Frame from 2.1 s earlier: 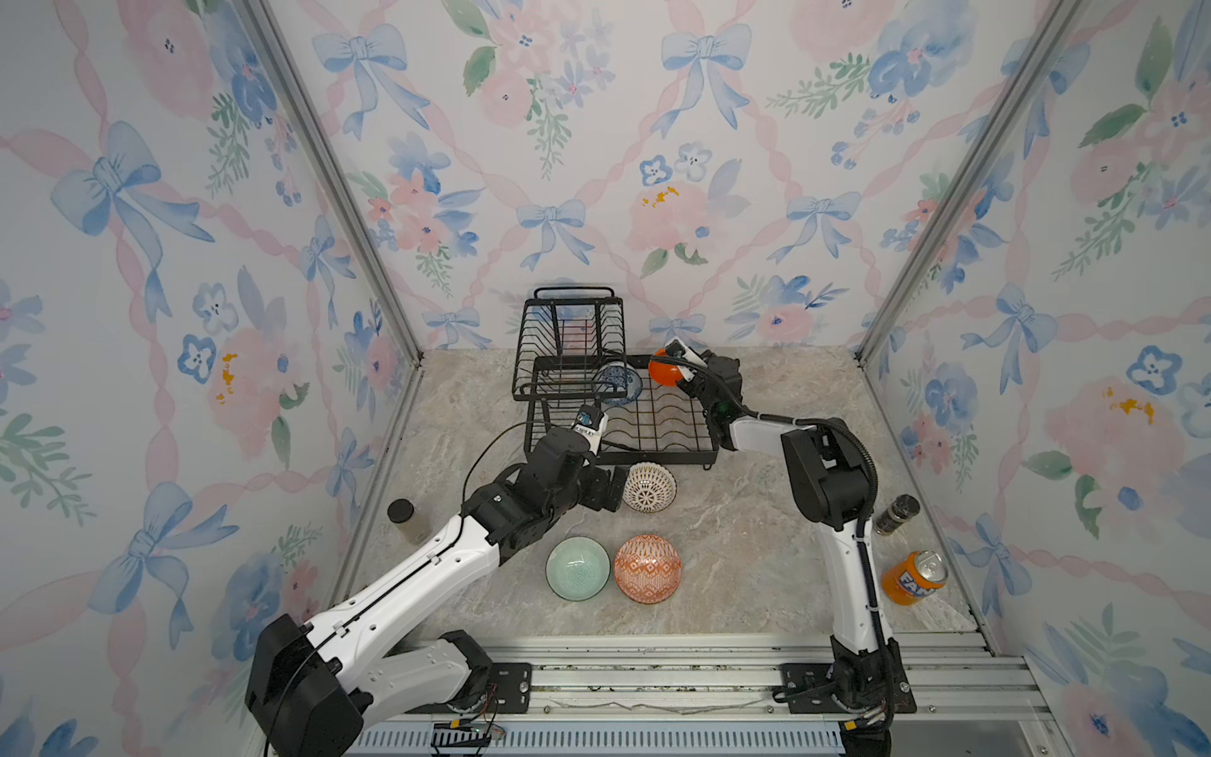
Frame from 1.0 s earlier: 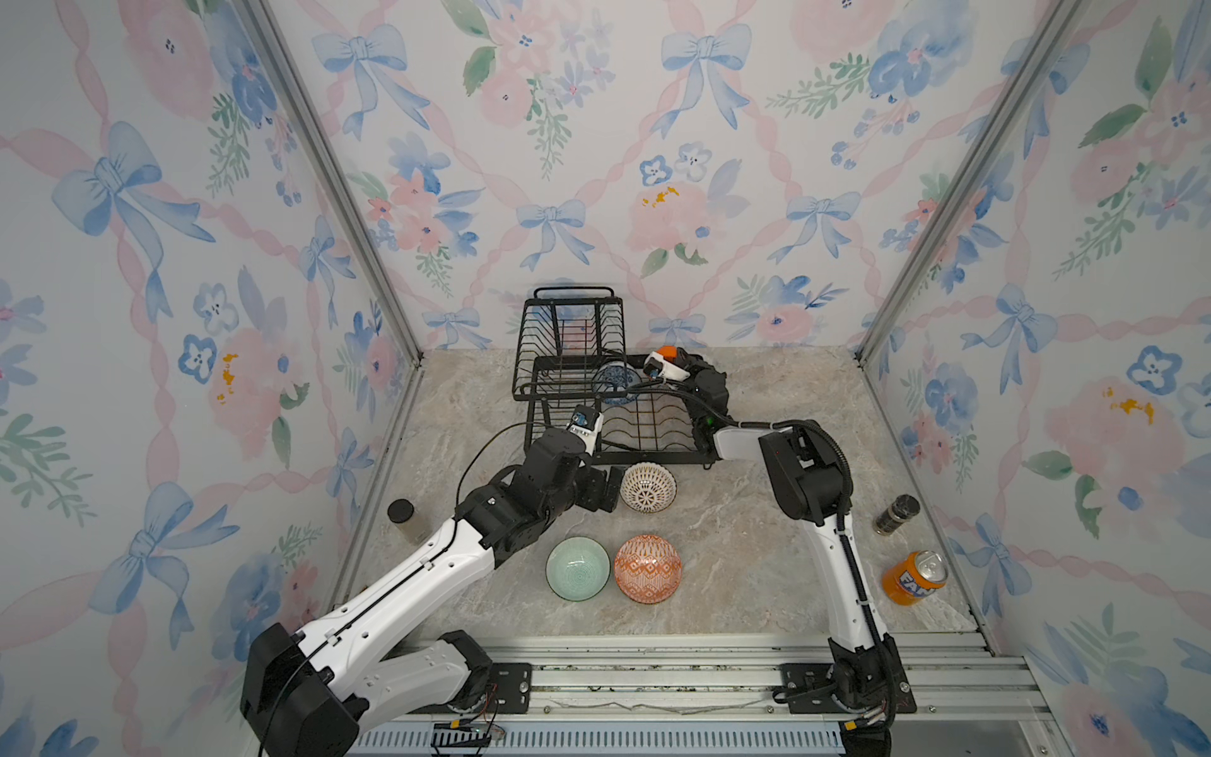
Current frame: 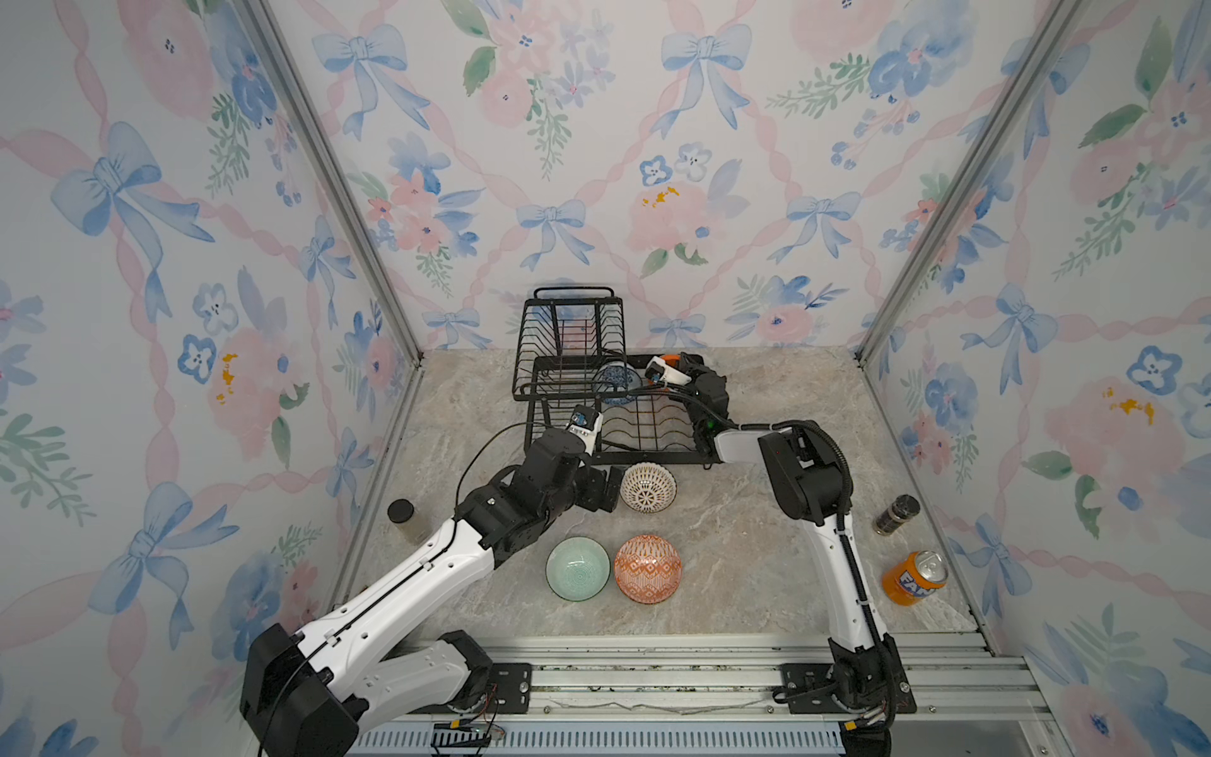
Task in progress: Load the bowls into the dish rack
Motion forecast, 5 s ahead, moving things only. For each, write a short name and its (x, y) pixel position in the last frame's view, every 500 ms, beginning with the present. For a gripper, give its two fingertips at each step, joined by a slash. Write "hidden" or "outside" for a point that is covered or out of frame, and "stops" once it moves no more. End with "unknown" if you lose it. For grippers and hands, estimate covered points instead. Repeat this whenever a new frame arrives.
left gripper: (624, 471)/(615, 509) (621, 473)/(611, 511) (619, 471)/(611, 509) (619, 471)/(611, 509) (619, 473)/(611, 512) (622, 476)/(613, 517) (629, 482)/(620, 523) (639, 510)/(626, 547) (642, 535)/(627, 569) (637, 540)/(622, 571) (634, 543)/(619, 573)
right gripper: (681, 358)/(666, 369) (693, 341)/(666, 369) (702, 337)/(672, 373) (724, 353)/(682, 392) (711, 396)/(704, 432) (709, 441)/(715, 475) (712, 456)/(720, 492) stops

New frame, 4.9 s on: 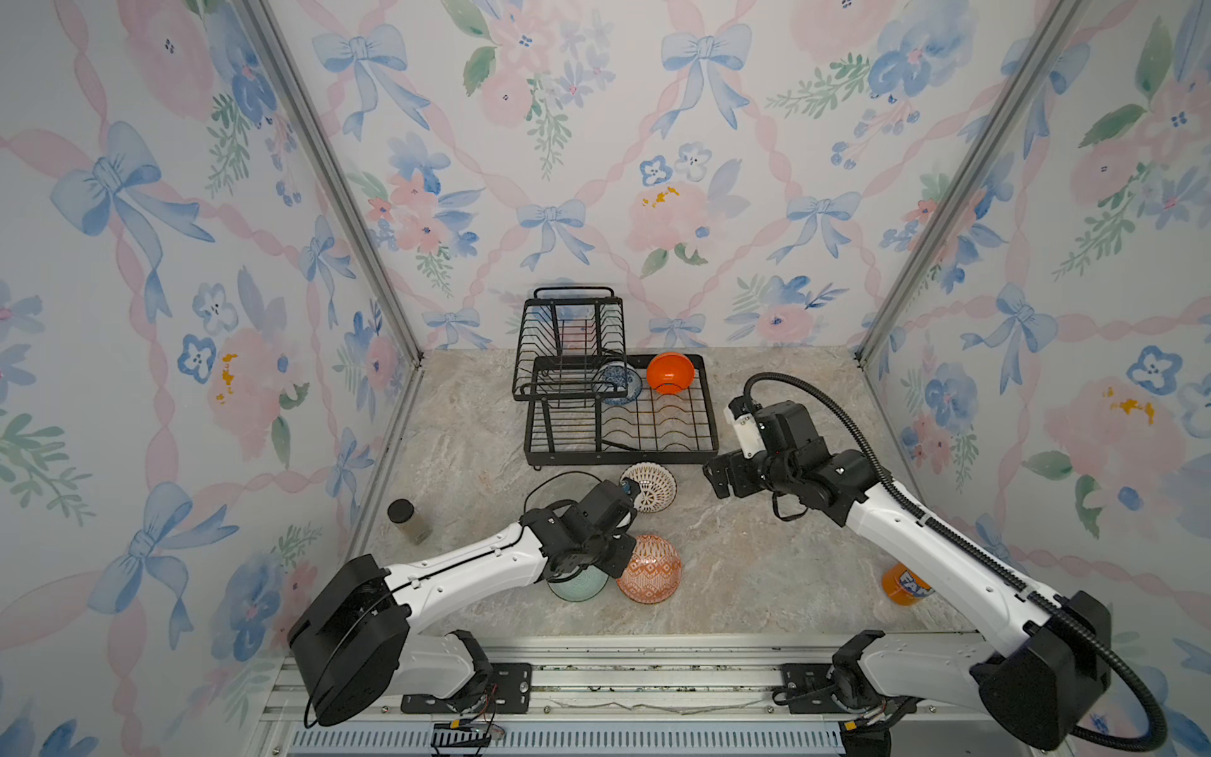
red patterned bowl: (647, 568) (647, 568) (647, 568) (644, 563) (642, 559) (641, 558) (641, 558) (645, 547) (645, 532) (657, 500) (666, 478)
left gripper: (634, 543)/(619, 573) (634, 543)/(620, 573) (635, 545)/(621, 572) (633, 540)/(619, 567) (630, 538)/(617, 564) (632, 537)/(620, 564) (632, 537)/(619, 564) (634, 528)/(621, 556) (630, 517)/(619, 549) (641, 492)/(630, 524) (652, 471)/(640, 503)

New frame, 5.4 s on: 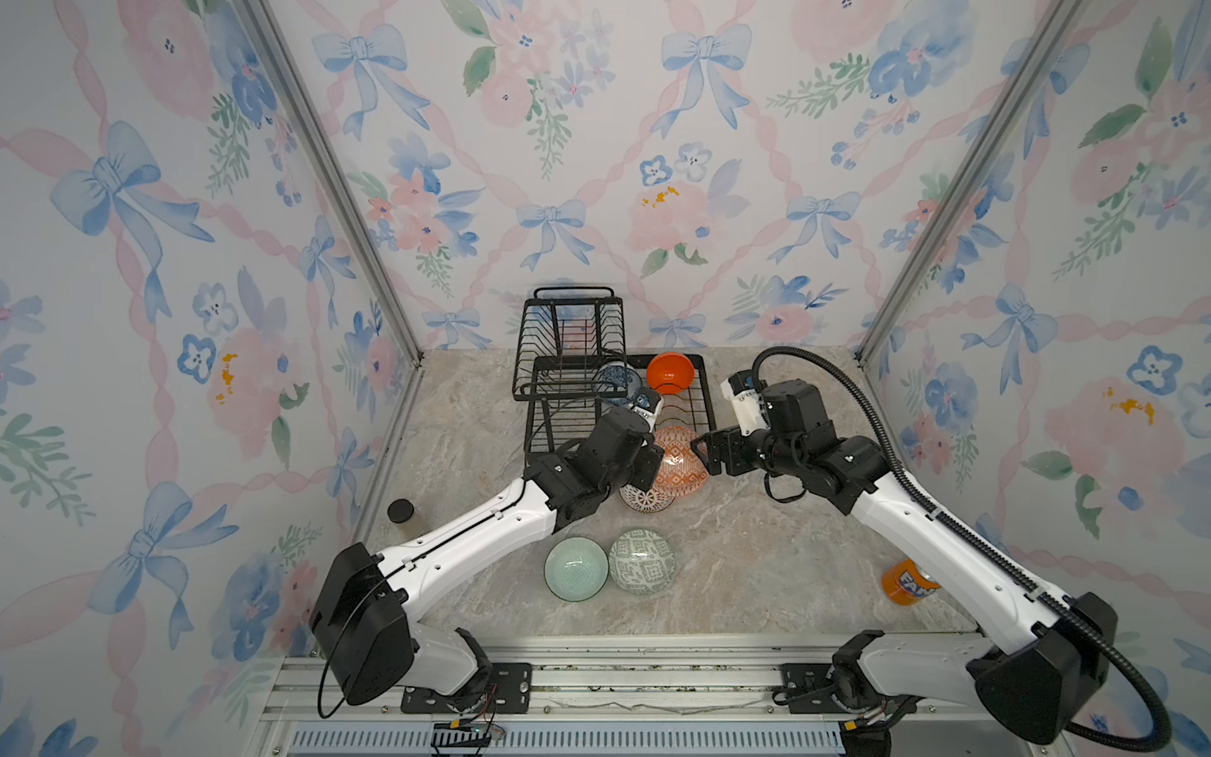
red patterned bowl: (674, 460) (679, 452) (682, 449) (684, 449) (686, 449) (683, 444) (675, 435) (661, 423) (647, 411) (634, 400) (623, 399)
left gripper: (660, 454)/(647, 486) (663, 446)/(650, 479) (669, 440)/(654, 477) (668, 445)/(651, 486) (650, 465)/(636, 502) (641, 474)/(628, 511) (637, 475)/(624, 513) (631, 475)/(619, 513) (625, 475)/(615, 513) (619, 475)/(611, 513) (615, 473)/(604, 513)
right gripper: (693, 441)/(711, 475) (699, 438)/(714, 470) (703, 438)/(714, 467) (705, 439)/(714, 466) (707, 438)/(716, 466) (704, 433)/(713, 462) (695, 426)/(704, 455) (679, 416)/(687, 442) (664, 406)/(670, 429) (648, 397)/(655, 418) (637, 397)/(642, 416)

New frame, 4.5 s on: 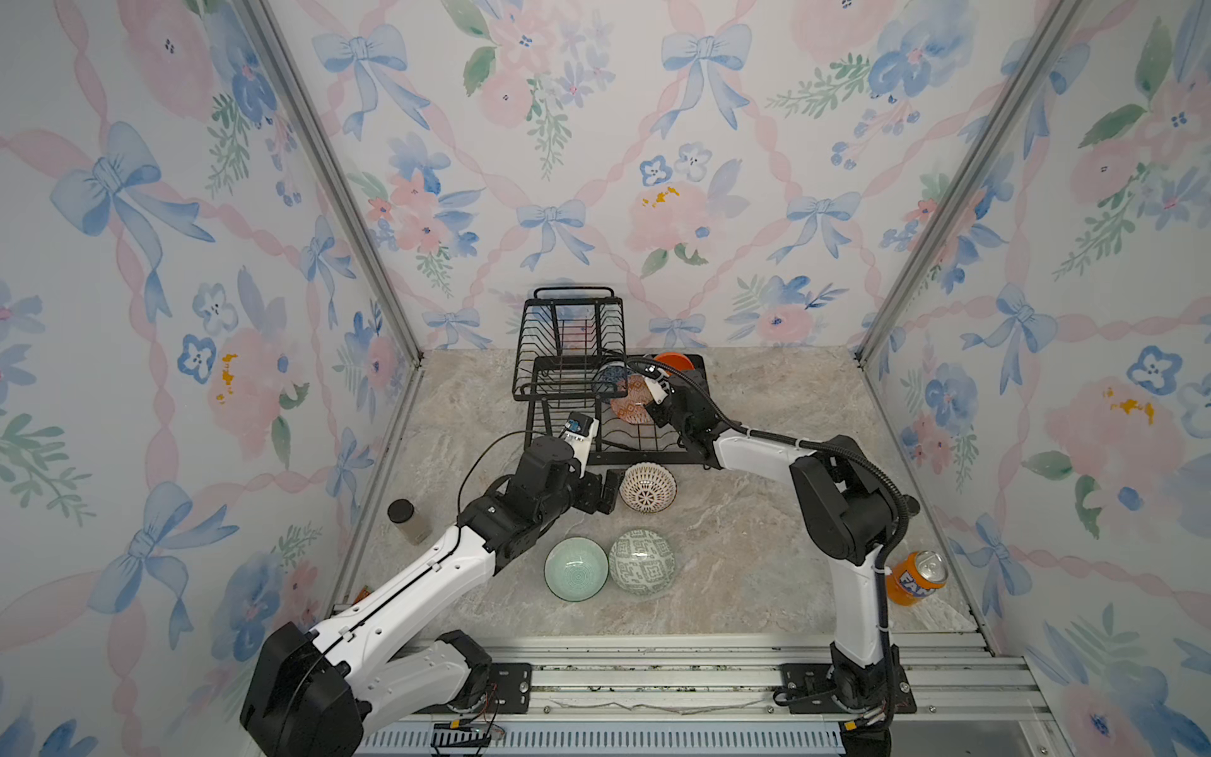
right gripper: (647, 397)/(655, 418) (636, 397)/(641, 416) (631, 397)/(636, 416) (627, 401)/(633, 418) (618, 403)/(622, 420) (615, 405)/(619, 422) (616, 403)/(620, 425) (622, 397)/(619, 425) (640, 388)/(624, 424) (668, 381)/(636, 424) (701, 375)/(661, 419)

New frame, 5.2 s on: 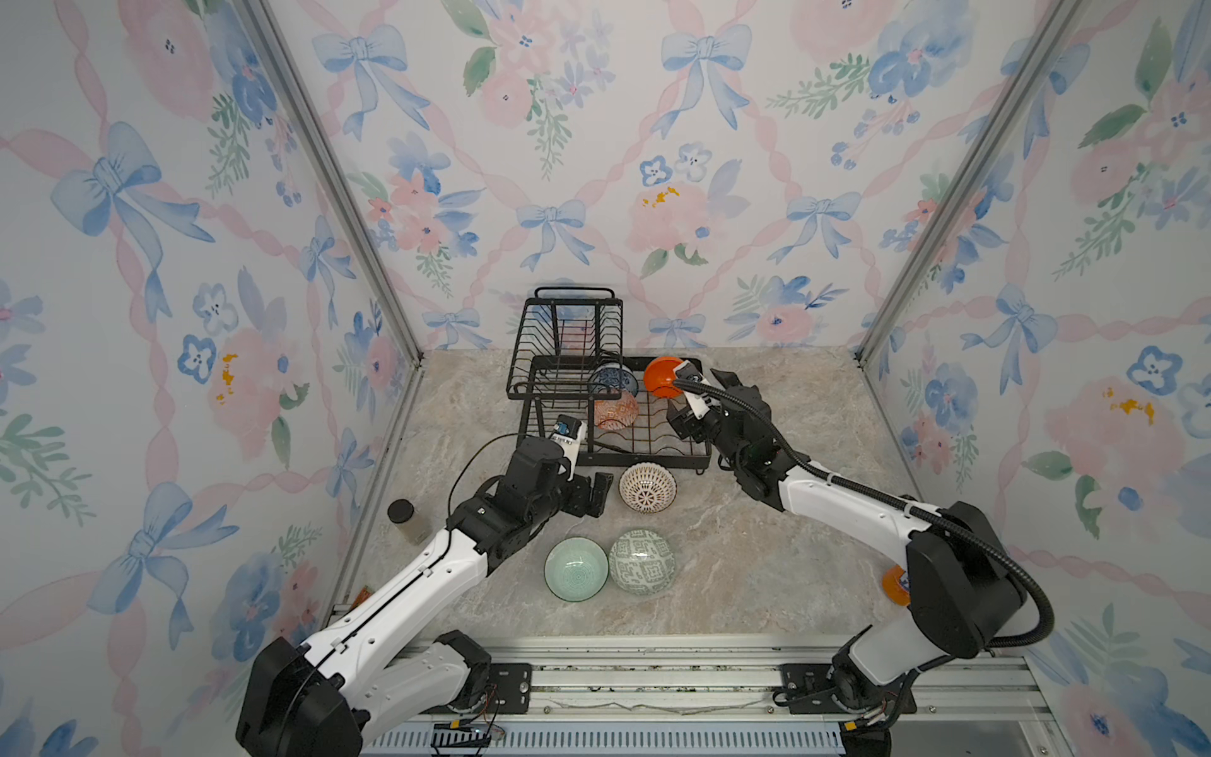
left gripper: (611, 475)/(600, 515) (609, 475)/(600, 513) (604, 471)/(596, 509) (608, 469)/(601, 505) (624, 473)/(617, 508) (632, 477)/(625, 510) (636, 480)/(628, 512) stops
right gripper: (713, 373)/(672, 416) (711, 409)/(719, 447) (747, 419)/(751, 455) stops

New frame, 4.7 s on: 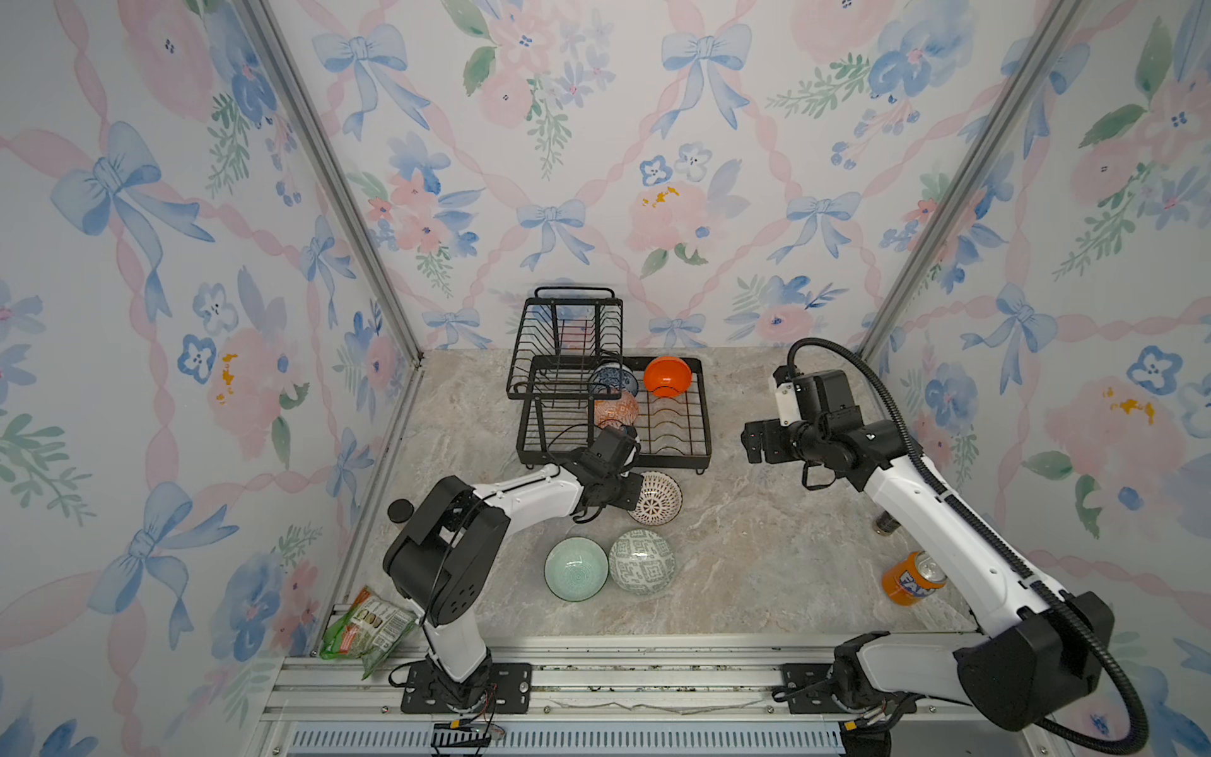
white lattice-patterned bowl: (655, 498) (655, 497) (657, 487) (660, 468) (665, 442) (670, 421) (674, 411) (678, 410) (681, 411) stops
left gripper: (641, 481)/(632, 507) (641, 480)/(632, 507) (641, 469)/(634, 499) (643, 453)/(635, 485) (648, 430)/(638, 463) (653, 411)/(642, 444) (657, 403)/(646, 437) (661, 401)/(648, 435) (666, 400)/(652, 438) (665, 401)/(651, 443) (641, 417)/(630, 454)
right gripper: (745, 424)/(749, 460) (745, 424)/(749, 460) (745, 424)/(751, 462) (736, 423)/(743, 460) (719, 417)/(731, 453) (705, 406)/(719, 442) (694, 398)/(709, 431) (694, 396)/(709, 425) (699, 396)/(711, 425) stops

